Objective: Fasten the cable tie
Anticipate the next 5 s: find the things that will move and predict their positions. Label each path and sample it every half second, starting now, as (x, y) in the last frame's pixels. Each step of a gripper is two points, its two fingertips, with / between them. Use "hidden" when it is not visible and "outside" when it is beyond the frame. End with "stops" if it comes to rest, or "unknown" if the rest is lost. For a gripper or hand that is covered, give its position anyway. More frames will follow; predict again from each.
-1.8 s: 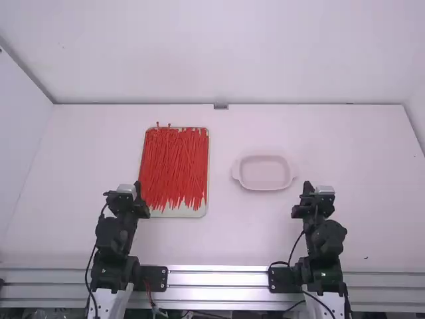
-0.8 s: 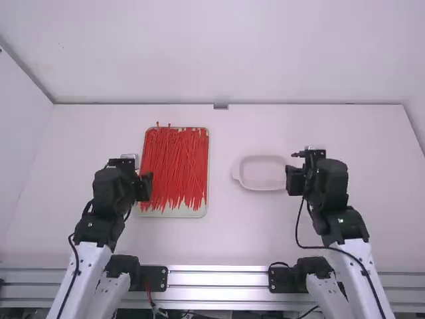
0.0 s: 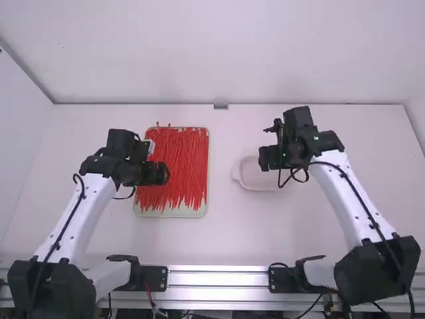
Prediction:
robot's left gripper: (144, 177)/(169, 175) (139, 162)/(166, 159) (142, 156)/(168, 154) (142, 134)/(169, 131) (150, 126)/(174, 123) (159, 128)/(178, 125) (166, 127)/(181, 126) (164, 129)/(178, 127) (165, 127)/(176, 126) (165, 126)/(173, 124) (165, 128)/(172, 127)
robot's right gripper: (259, 162)/(285, 159) (258, 166)/(285, 165) (261, 172)/(291, 170) (261, 163)/(291, 162) (255, 168)/(282, 168) (245, 169)/(272, 168) (246, 168)/(273, 168) stops

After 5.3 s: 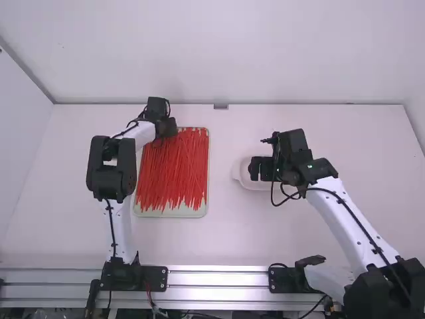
red cable tie: (165, 165) (165, 165) (165, 165) (165, 165) (167, 162) (168, 149) (162, 140) (156, 155) (163, 165) (176, 164) (199, 160)
robot's left gripper: (165, 129)/(173, 127) (165, 129)/(171, 128) (165, 132)/(171, 130) (167, 132)/(168, 131) (167, 132)/(168, 132) (164, 112)/(165, 112) (157, 95)/(158, 95) (147, 100)/(148, 100) (156, 120)/(157, 120) (174, 118)/(175, 118) (201, 112)/(202, 113)
robot's right gripper: (249, 168)/(276, 169) (251, 168)/(278, 169) (252, 168)/(279, 169) (251, 168)/(279, 169) (251, 168)/(279, 169) (251, 166)/(278, 167) (250, 162)/(277, 162) (250, 162)/(277, 162) (237, 157)/(260, 154) (225, 146)/(244, 139) (212, 143)/(230, 135)

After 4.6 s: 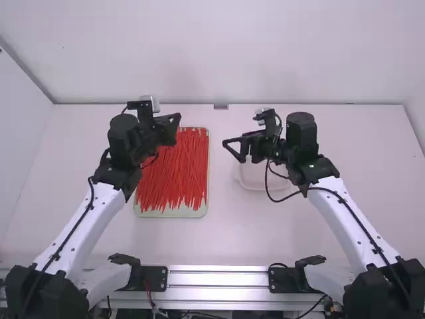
red cable tie: (179, 163) (205, 159) (210, 160) (214, 161) (213, 161) (220, 158) (228, 151) (234, 142) (239, 132) stops
robot's left gripper: (178, 115)/(179, 115) (203, 113)/(204, 113) (210, 116)/(211, 116) (214, 115)/(214, 115) (215, 115)/(215, 115) (207, 112)/(223, 114) (183, 100)/(201, 103) (208, 86)/(215, 105) (238, 104)/(235, 128) (236, 97)/(235, 116) (240, 102)/(239, 111)
robot's right gripper: (224, 143)/(242, 136) (210, 144)/(227, 135) (207, 145)/(219, 140) (213, 143)/(217, 142) (213, 143)/(213, 143) (221, 141)/(221, 141) (237, 133)/(237, 133) (250, 122)/(250, 122) (240, 124)/(240, 124) (239, 122)/(239, 122) (239, 120)/(239, 120)

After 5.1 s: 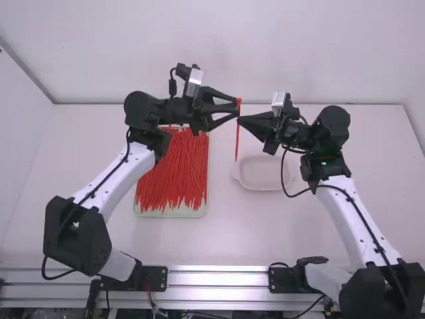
red cable tie: (238, 129) (237, 130) (238, 130) (232, 129) (225, 127) (220, 127) (222, 136) (220, 140) (225, 138) (226, 136) (225, 134)
robot's left gripper: (239, 102)/(239, 111) (241, 103)/(241, 107) (242, 104)/(242, 104) (228, 84)/(228, 84) (212, 76)/(212, 76) (215, 84)/(215, 84) (219, 91)/(219, 91) (220, 93)/(220, 93) stops
robot's right gripper: (239, 120)/(239, 120) (238, 121)/(238, 121) (238, 121)/(238, 121) (251, 124)/(262, 102) (247, 146)/(253, 112) (247, 148)/(254, 110) (236, 151)/(239, 120) (224, 165)/(224, 147) (224, 163)/(224, 152) (227, 154)/(227, 154) (227, 153)/(227, 153)

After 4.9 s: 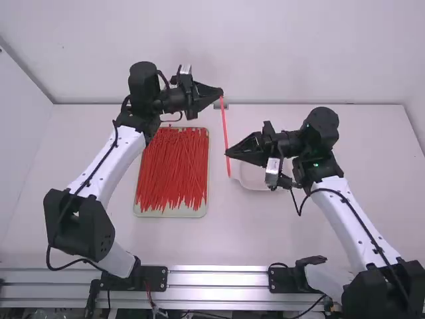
red cable tie: (226, 135) (224, 128) (223, 122) (224, 115) (227, 109) (222, 113) (221, 118) (221, 117) (220, 116) (223, 116) (224, 115)
robot's left gripper: (222, 92)/(222, 92) (222, 99)/(222, 99) (222, 100)/(222, 100) (222, 96)/(222, 96) (223, 85)/(223, 85) (225, 90)/(225, 90) (226, 100)/(226, 100) (225, 97)/(225, 97) (224, 97)/(224, 97) (226, 97)/(226, 97) (228, 99)/(228, 99)
robot's right gripper: (227, 153)/(227, 153) (227, 151)/(227, 151) (228, 142)/(228, 142) (229, 122)/(229, 122) (229, 118)/(229, 118) (221, 128)/(221, 128) (221, 127)/(221, 127) (221, 126)/(221, 126) (222, 125)/(222, 125) (223, 123)/(223, 123) (225, 120)/(225, 120)

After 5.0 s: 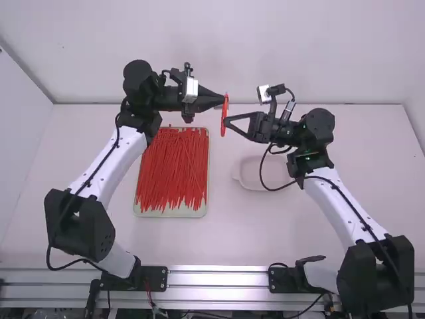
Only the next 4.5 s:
red cable tie: (224, 115) (225, 114) (226, 115) (227, 115) (229, 116) (230, 121) (232, 124) (235, 126) (236, 131) (235, 136)
robot's left gripper: (228, 99)/(228, 99) (230, 104)/(230, 104) (231, 105)/(231, 105) (232, 106)/(232, 106) (233, 107)/(233, 107) (235, 114)/(235, 114) (239, 118)/(239, 118) (241, 119)/(241, 119) (241, 120)/(241, 120) (238, 132)/(238, 132)
robot's right gripper: (225, 120)/(225, 120) (226, 117)/(226, 117) (226, 117)/(226, 117) (229, 115)/(229, 115) (230, 114)/(230, 114) (242, 108)/(241, 109) (240, 106)/(239, 107) (240, 105)/(240, 105) (240, 106)/(240, 106) (244, 109)/(244, 109)

